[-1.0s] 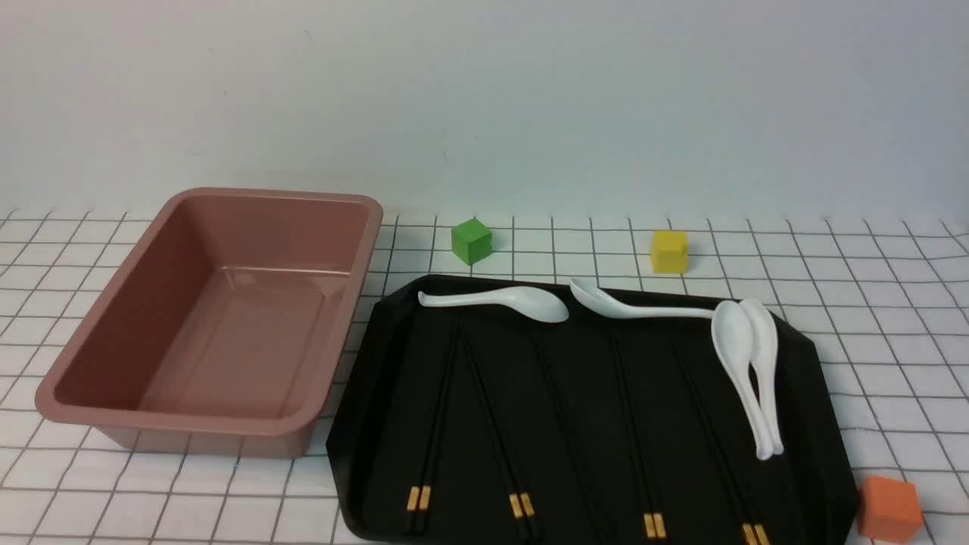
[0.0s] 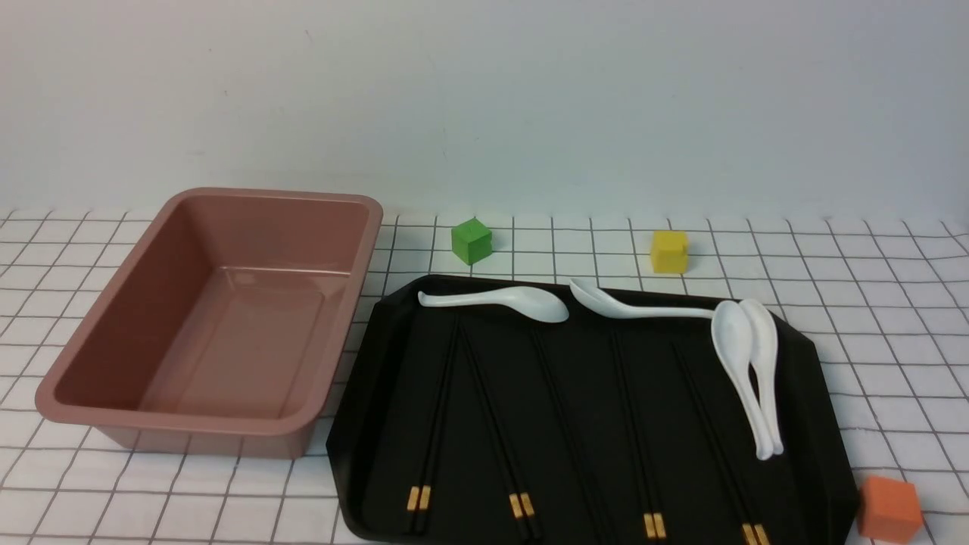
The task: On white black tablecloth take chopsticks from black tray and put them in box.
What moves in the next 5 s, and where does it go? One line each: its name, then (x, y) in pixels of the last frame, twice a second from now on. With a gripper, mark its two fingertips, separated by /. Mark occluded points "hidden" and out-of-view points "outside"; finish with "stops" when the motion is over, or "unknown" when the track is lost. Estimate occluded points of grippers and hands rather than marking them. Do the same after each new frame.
pair of black chopsticks with gold bands: (436, 430) (436, 430) (436, 430) (436, 430) (436, 430) (436, 430) (436, 430) (420, 417) (342, 351) (264, 286) (195, 286)
robot's left gripper: outside outside outside (22, 497)/(13, 482) (191, 542)/(191, 542) (424, 491)/(426, 491) (428, 459)/(463, 463) (425, 464)/(457, 470) (437, 469)/(451, 471) (402, 344)/(420, 341) (191, 323)/(207, 319)

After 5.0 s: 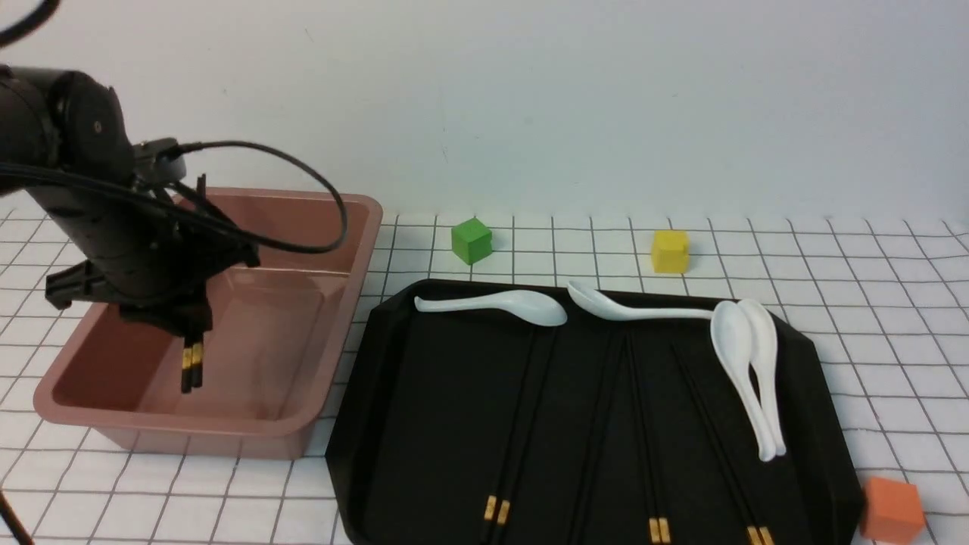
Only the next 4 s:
pair of black chopsticks with gold bands: (195, 286) (265, 341) stops
robot's left gripper: (191, 323)/(207, 319) (163, 334)/(196, 328) (36, 311)/(36, 311) outside outside outside outside stops

